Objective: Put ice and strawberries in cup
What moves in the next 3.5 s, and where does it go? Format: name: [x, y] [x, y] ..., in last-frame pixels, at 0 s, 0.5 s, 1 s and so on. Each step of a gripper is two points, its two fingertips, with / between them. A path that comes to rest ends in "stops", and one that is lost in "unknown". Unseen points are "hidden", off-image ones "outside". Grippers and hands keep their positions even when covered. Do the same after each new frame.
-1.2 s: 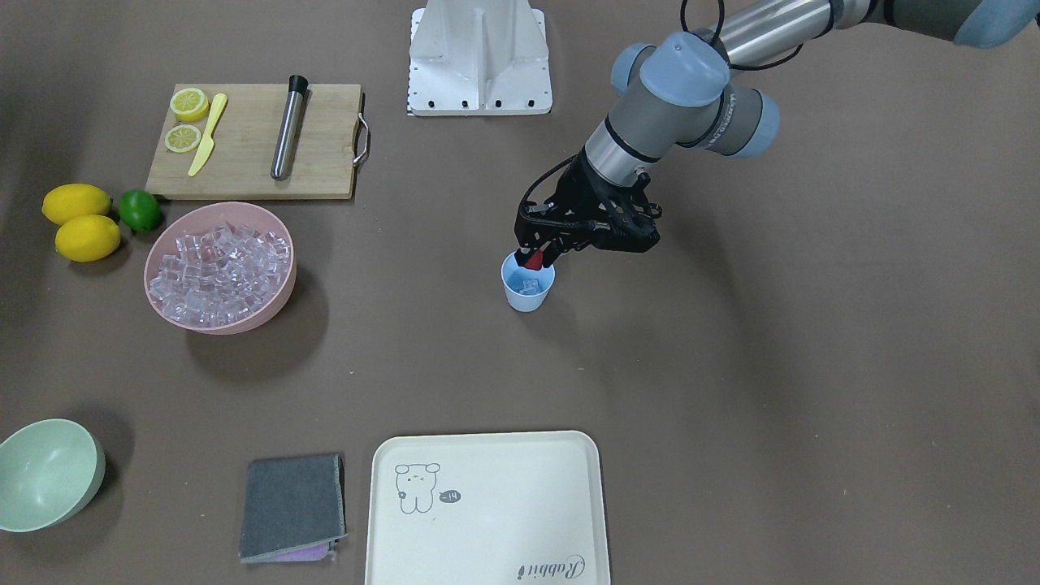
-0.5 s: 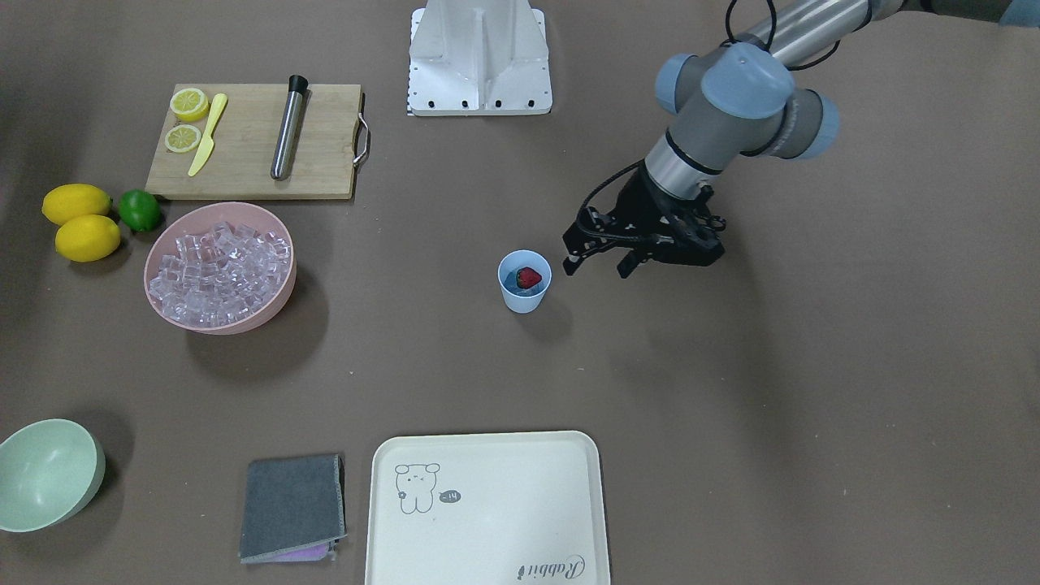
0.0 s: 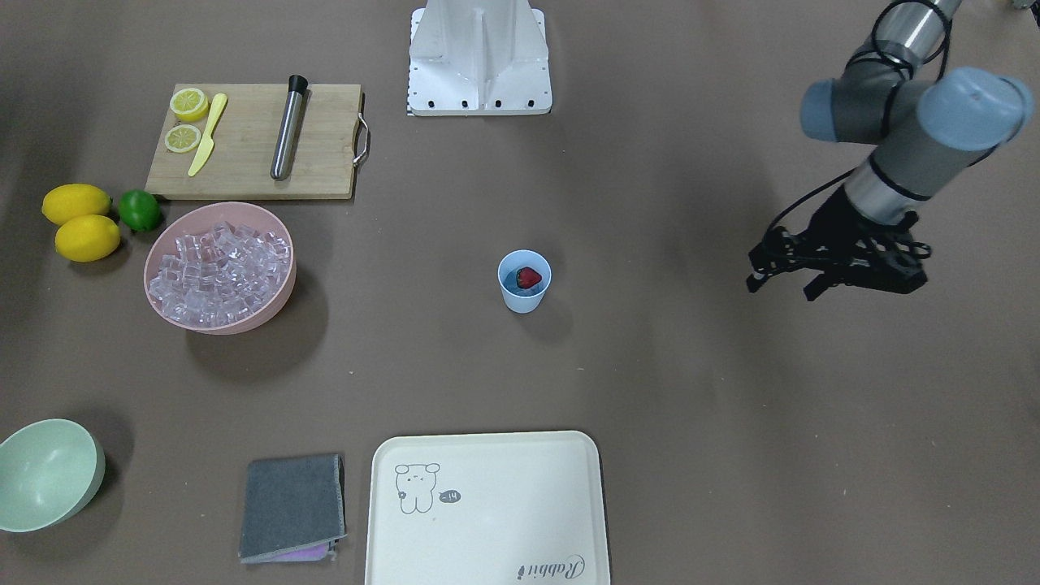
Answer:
robot's left gripper: [802, 298]/[748, 289] [995, 291]/[928, 278] outside outside outside outside outside outside

